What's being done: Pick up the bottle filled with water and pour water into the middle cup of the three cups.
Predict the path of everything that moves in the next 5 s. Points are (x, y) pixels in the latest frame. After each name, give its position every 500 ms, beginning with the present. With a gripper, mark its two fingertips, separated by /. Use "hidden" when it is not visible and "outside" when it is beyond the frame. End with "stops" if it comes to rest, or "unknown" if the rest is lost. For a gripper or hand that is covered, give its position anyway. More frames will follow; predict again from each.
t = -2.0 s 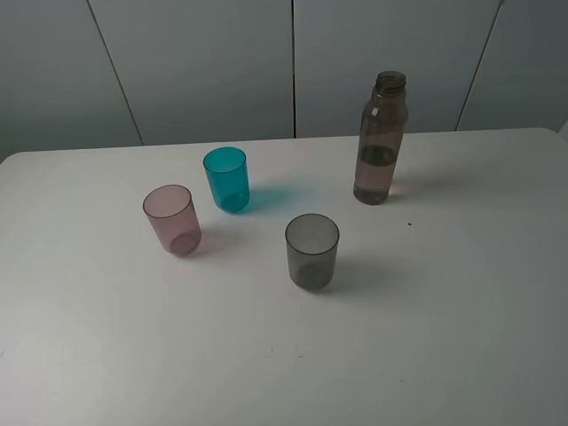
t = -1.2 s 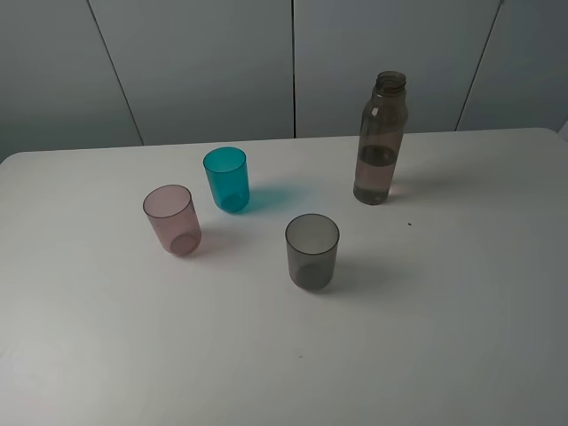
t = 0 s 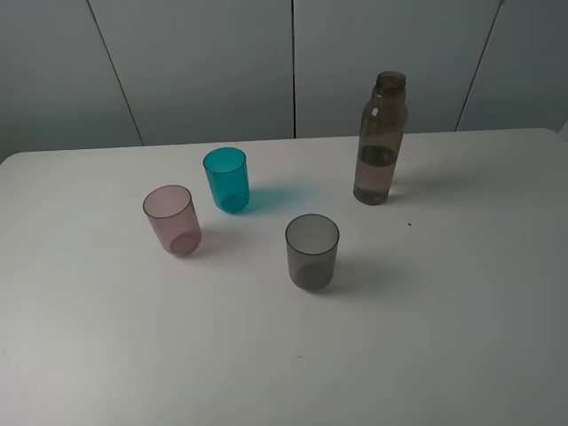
black robot gripper: outside outside (443, 11)/(461, 7) (392, 103)/(423, 97) (382, 153)/(419, 147) (378, 169)/(418, 163) (367, 181)/(409, 175) (353, 167)/(402, 160) (343, 158)/(395, 152) (343, 149)/(397, 143) (345, 139)/(400, 134)

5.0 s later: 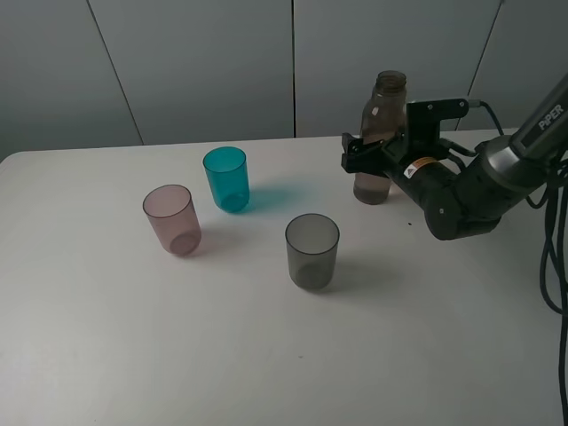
smoky translucent bottle: (380, 139) (380, 139) (379, 139) (361, 124) (331, 100) (315, 93) (301, 90) (298, 97) (296, 106) (296, 113) (296, 112)
black robot gripper: (345, 139)/(400, 134) (343, 145)/(399, 139) (349, 144)/(395, 139) (336, 133)/(375, 125) (309, 115)/(347, 101) (294, 112)/(331, 95) (281, 113)/(316, 91) (282, 123)/(308, 95) (284, 134)/(300, 100) (286, 142)/(292, 103) (291, 142)/(286, 103)

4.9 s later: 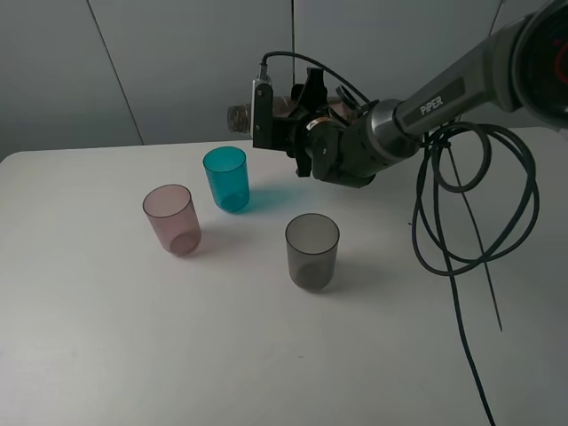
smoky translucent bottle: (296, 113) (296, 112) (296, 112) (296, 111) (294, 109) (293, 108) (291, 106) (287, 105) (281, 104) (276, 102) (275, 101)
black robot gripper: (290, 142)/(287, 103) (294, 141)/(284, 103) (296, 140)/(282, 104) (297, 138)/(281, 103) (296, 135)/(278, 101) (295, 134)/(277, 100) (294, 132)/(275, 99) (292, 130)/(271, 97) (287, 127)/(265, 95) (283, 124)/(260, 92) (282, 124)/(259, 92)

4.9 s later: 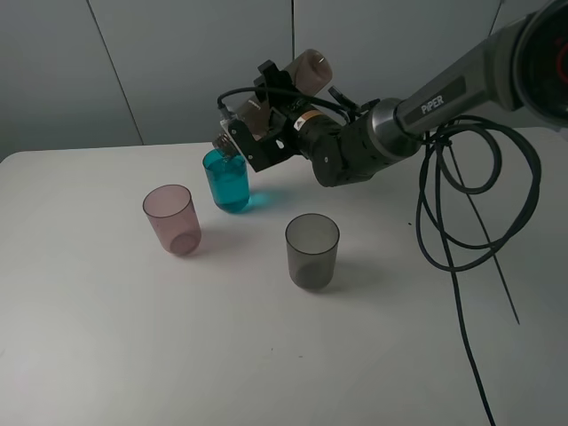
smoky translucent bottle: (275, 101) (276, 102) (301, 93) (343, 88) (428, 100) (441, 115) (439, 126) (439, 131) stops
black robot gripper: (282, 123)/(259, 92) (283, 124)/(261, 92) (297, 115)/(303, 87) (326, 108)/(357, 86) (398, 112)/(439, 105) (412, 123)/(453, 119) (410, 134)/(451, 130) (408, 148)/(458, 141) (434, 163)/(486, 155) outside outside

